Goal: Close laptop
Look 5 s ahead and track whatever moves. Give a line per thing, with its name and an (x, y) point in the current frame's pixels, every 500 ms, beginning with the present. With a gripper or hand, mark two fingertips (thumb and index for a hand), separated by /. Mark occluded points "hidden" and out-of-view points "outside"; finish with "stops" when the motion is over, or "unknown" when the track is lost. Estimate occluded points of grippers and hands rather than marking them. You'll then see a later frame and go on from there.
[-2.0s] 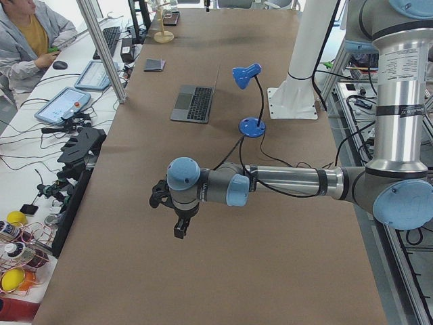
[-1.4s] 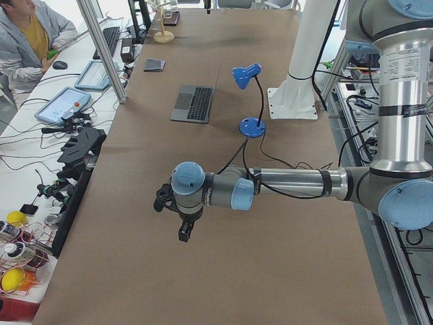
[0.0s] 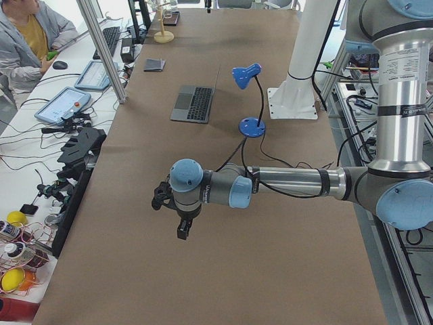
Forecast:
left gripper: (181, 239)/(184, 236) (185, 211)/(189, 208) (190, 182)/(193, 181) (196, 154)/(200, 154) (210, 124)/(213, 124) (217, 108)/(220, 108) (217, 103)/(220, 103) (217, 98)/(220, 98) (211, 96)/(214, 96) (198, 98)/(201, 98) (185, 101)/(188, 101)
right gripper: (208, 13)/(210, 13) (215, 25)/(218, 25) (223, 38)/(226, 38) (229, 49)/(232, 49) (228, 56)/(231, 56) (226, 61)/(228, 61) (221, 62)/(224, 62) (216, 64)/(219, 64) (209, 67)/(212, 67) (199, 70)/(201, 70) (189, 73)/(191, 73)

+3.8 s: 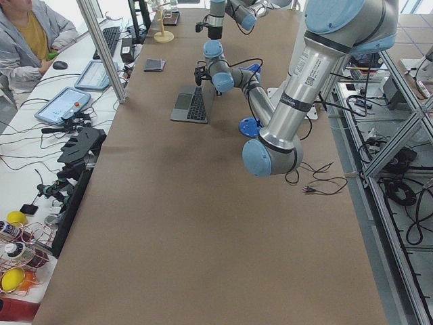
left gripper: (217, 95)/(221, 95) (204, 97)/(207, 97) (191, 100)/(194, 100) (180, 104)/(183, 104) (175, 110)/(177, 110) (173, 112)/(175, 112) (171, 113)/(173, 113) (171, 148)/(174, 147) (172, 187)/(176, 186) (173, 224)/(177, 223) (175, 227)/(179, 226)
right gripper: (214, 65)/(216, 65) (204, 68)/(206, 68) (193, 71)/(196, 71) (185, 77)/(187, 77) (179, 78)/(182, 78) (178, 71)/(181, 71) (177, 63)/(179, 63) (185, 44)/(187, 44) (194, 25)/(196, 25) (203, 6)/(205, 6) (204, 7)/(206, 7)
hand on the right: (44, 60)/(42, 71) (44, 60)/(42, 71) (44, 60)/(42, 71) (44, 60)/(42, 71) (44, 60)/(42, 71) (44, 60)/(42, 71) (44, 60)/(42, 71) (46, 57)/(45, 67) (49, 54)/(49, 62) (52, 51)/(52, 58) (52, 51)/(52, 58)

